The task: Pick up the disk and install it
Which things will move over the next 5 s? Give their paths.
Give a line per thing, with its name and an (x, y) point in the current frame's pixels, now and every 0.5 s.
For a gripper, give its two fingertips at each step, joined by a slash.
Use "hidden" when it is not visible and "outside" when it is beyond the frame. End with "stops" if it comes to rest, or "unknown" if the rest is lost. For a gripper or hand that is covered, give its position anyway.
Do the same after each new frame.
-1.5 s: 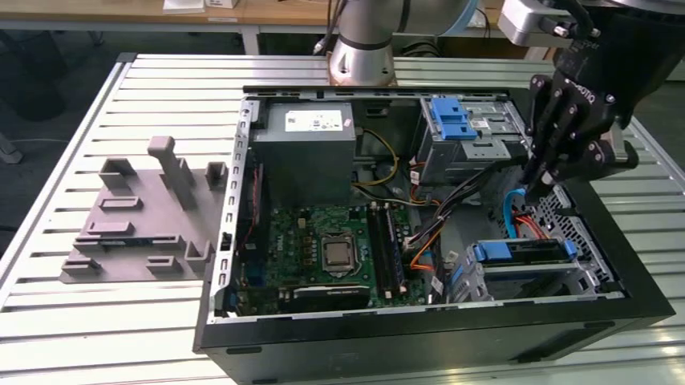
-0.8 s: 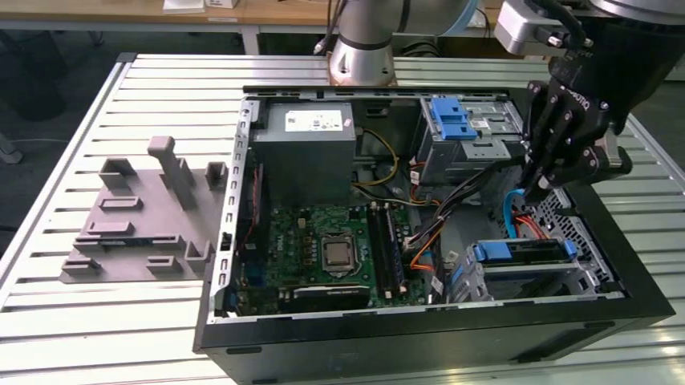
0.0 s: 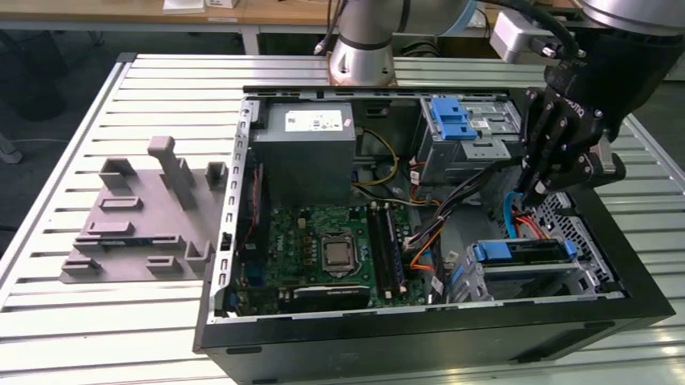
gripper: (525, 192)/(530, 202) (525, 197)/(527, 202) (522, 199)/(524, 203) (520, 196)/(522, 200) (523, 201)/(525, 206) (523, 210)/(525, 214) (524, 218)/(526, 223) stops

